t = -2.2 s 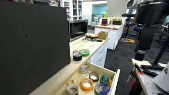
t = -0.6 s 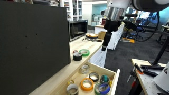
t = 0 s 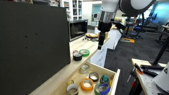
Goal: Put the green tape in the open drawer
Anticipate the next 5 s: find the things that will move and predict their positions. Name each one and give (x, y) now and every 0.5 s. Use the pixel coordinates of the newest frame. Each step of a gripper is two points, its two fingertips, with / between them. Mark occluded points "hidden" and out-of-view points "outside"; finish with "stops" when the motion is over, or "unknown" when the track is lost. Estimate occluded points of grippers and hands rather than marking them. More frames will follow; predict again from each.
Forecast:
gripper: (99, 43)/(99, 49) (99, 43)/(99, 49) (96, 42)/(96, 48) (90, 44)/(91, 49) (85, 46)/(88, 50) (84, 47)/(87, 52) (83, 50)/(87, 54) (83, 51)/(87, 55) (84, 53)/(88, 56) (84, 54)/(86, 56) (85, 54)/(86, 55)

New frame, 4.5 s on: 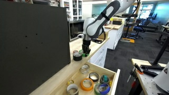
green tape roll: (84, 53) (86, 50) (87, 48) (91, 49) (95, 54) (96, 63) (95, 69) (92, 76) (90, 82) (89, 83) (88, 83)
gripper: (84, 54)/(86, 56) (85, 54)/(86, 55) (87, 50)/(88, 51) (91, 51)/(92, 52) (94, 57)/(94, 59) (96, 66)/(96, 68) (93, 75)/(93, 78) (91, 82)/(91, 84) (89, 86)/(89, 89) (87, 86)/(87, 90) (83, 78)/(84, 87)

